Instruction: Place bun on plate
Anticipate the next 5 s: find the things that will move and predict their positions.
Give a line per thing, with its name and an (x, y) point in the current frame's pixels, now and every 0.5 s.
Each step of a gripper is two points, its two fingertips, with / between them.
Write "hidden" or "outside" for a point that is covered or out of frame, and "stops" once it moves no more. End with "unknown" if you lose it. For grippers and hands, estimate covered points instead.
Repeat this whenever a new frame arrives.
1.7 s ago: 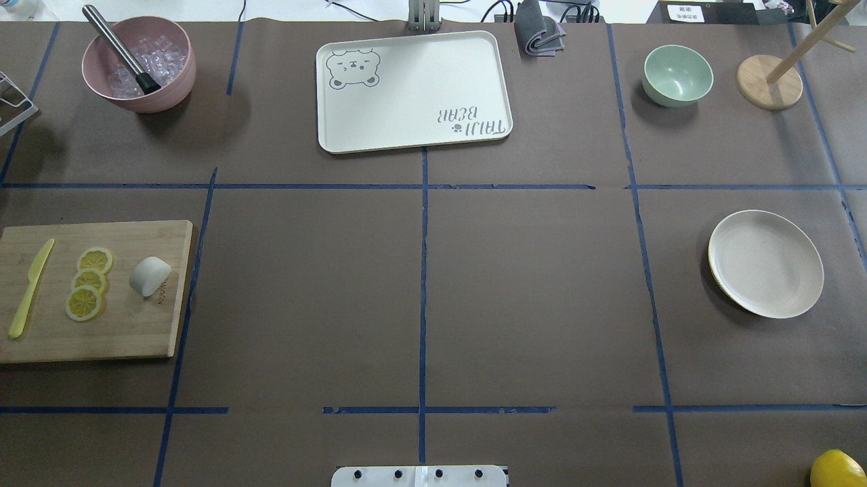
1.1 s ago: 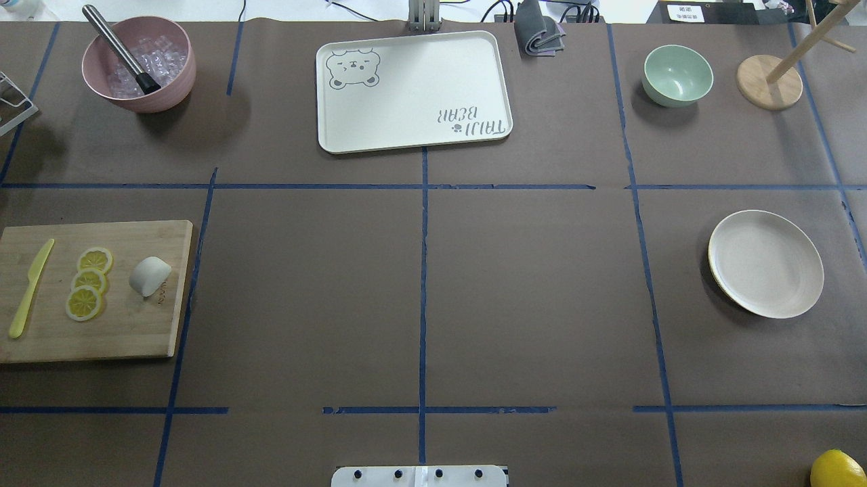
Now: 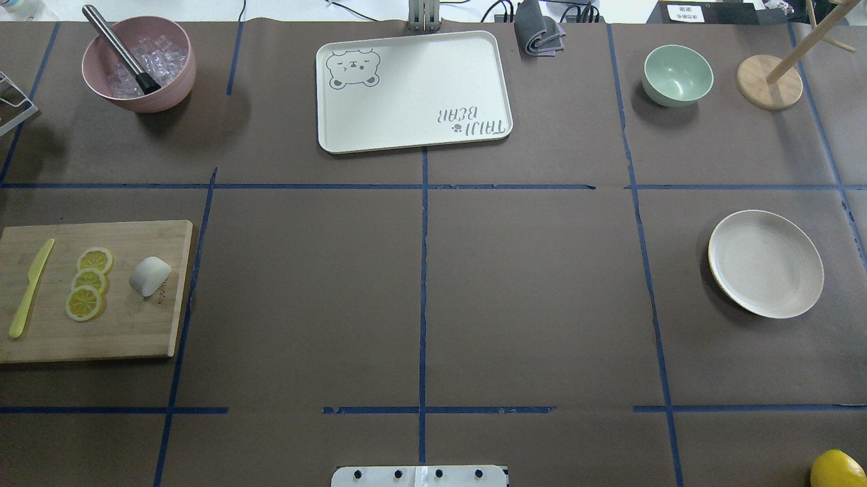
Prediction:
round cream plate: (765, 264) (765, 264) (765, 264) (765, 264) (765, 264) (765, 264) (762, 261) (755, 254) (688, 225) (595, 197) (474, 216)
robot's right gripper: outside outside (849, 217)/outside (802, 230)/(845, 237) (785, 245)/(827, 252) (785, 251)/(824, 256) (792, 256)/(810, 258) (800, 260)/(803, 261) (770, 244)/(772, 245) (640, 213)/(642, 214) (514, 236)/(516, 237)

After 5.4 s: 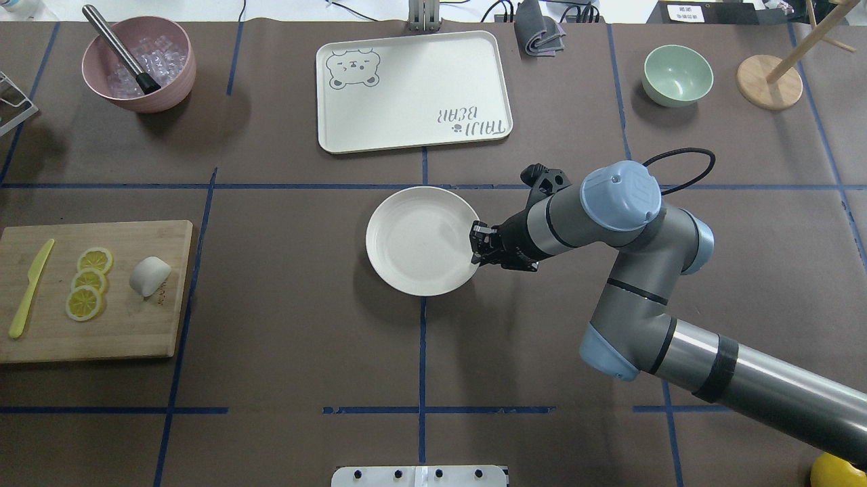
white bun: (149, 276) (149, 276) (149, 276) (149, 276) (149, 276) (149, 276) (149, 276) (149, 276) (149, 276) (151, 276) (168, 269)
robot's left gripper: outside outside outside outside outside (60, 236)/(101, 255) (106, 256)/(146, 279) (119, 264)/(158, 288) (134, 263)/(171, 287) (144, 269)/(168, 284) (162, 271)/(170, 275)
robot's right gripper: (476, 259)/(478, 260) (477, 269)/(479, 270) (479, 269)/(482, 271) (481, 238)/(514, 256) (552, 209)/(593, 231) (593, 207)/(638, 220) (599, 210)/(645, 221) stops

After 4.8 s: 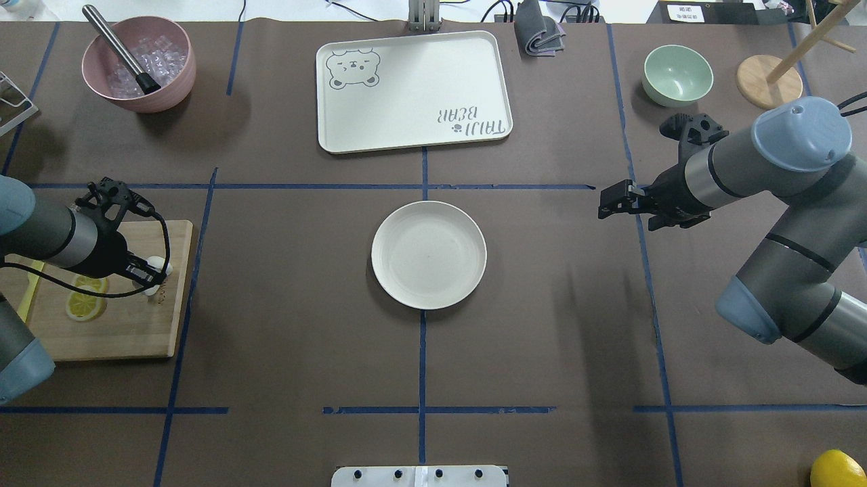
white bun: (153, 276) (211, 256) (332, 251) (417, 253) hidden hidden hidden hidden (432, 256) stops
robot's left gripper: (154, 273)/(164, 279) (211, 250)/(220, 253) (334, 248)/(344, 248) (413, 251)/(424, 250) (427, 258)/(438, 257) (428, 257)/(442, 256) (420, 253)/(450, 251) (408, 247)/(457, 244) (327, 236)/(381, 237) (162, 214)/(218, 227) outside/(5, 224)
robot's right gripper: (601, 214)/(647, 225) (611, 220)/(657, 231) (624, 227)/(670, 237) (629, 230)/(675, 239) (629, 230)/(675, 239) (628, 231)/(675, 239) (627, 230)/(674, 239) (629, 229)/(676, 237) (678, 212)/(724, 219) (782, 203)/(831, 201) outside

